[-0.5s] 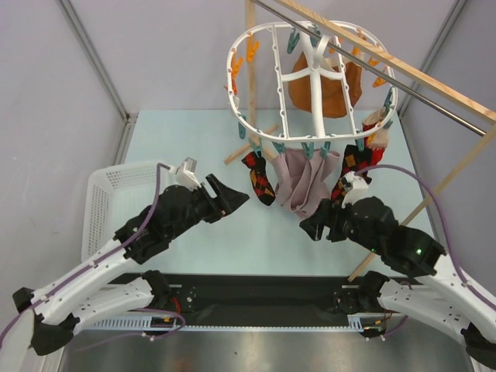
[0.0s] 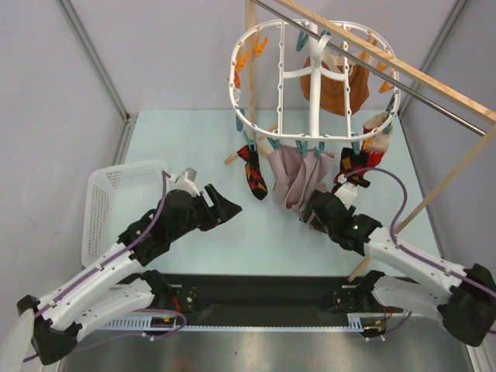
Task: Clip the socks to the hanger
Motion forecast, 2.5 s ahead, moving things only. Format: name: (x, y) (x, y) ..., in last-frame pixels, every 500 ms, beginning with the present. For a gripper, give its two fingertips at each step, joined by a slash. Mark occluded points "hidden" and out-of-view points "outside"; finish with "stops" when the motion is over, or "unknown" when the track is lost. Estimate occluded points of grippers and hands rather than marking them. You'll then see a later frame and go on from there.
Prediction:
white oval clip hanger: (315, 81) (317, 72) (320, 69) (323, 67) (327, 64) (329, 63)
wooden rack with metal rod: (367, 116) (372, 110) (377, 104) (382, 98) (385, 95) (385, 95)
argyle sock: (253, 172) (261, 170) (272, 169) (285, 168) (291, 166) (289, 161)
argyle sock: (351, 170) (352, 157) (358, 150) (367, 145) (372, 142) (371, 142)
pink cloth: (300, 181) (306, 178) (315, 173) (325, 167) (330, 163) (327, 163)
brown cloth: (335, 84) (332, 78) (326, 74) (320, 70) (319, 66) (328, 62)
red and beige sock: (377, 139) (376, 124) (377, 114) (379, 106) (383, 100) (389, 97)
robot's left gripper: (225, 214)/(239, 207) (214, 222)/(228, 216) (215, 224)/(230, 218) (216, 224)/(231, 218) (222, 227)/(236, 225) (226, 223)/(229, 232)
robot's right gripper: (306, 212)/(328, 222) (313, 195)/(330, 208) (327, 174)/(340, 191) (325, 179)/(343, 194) (320, 204)/(341, 214) (311, 227)/(328, 234)

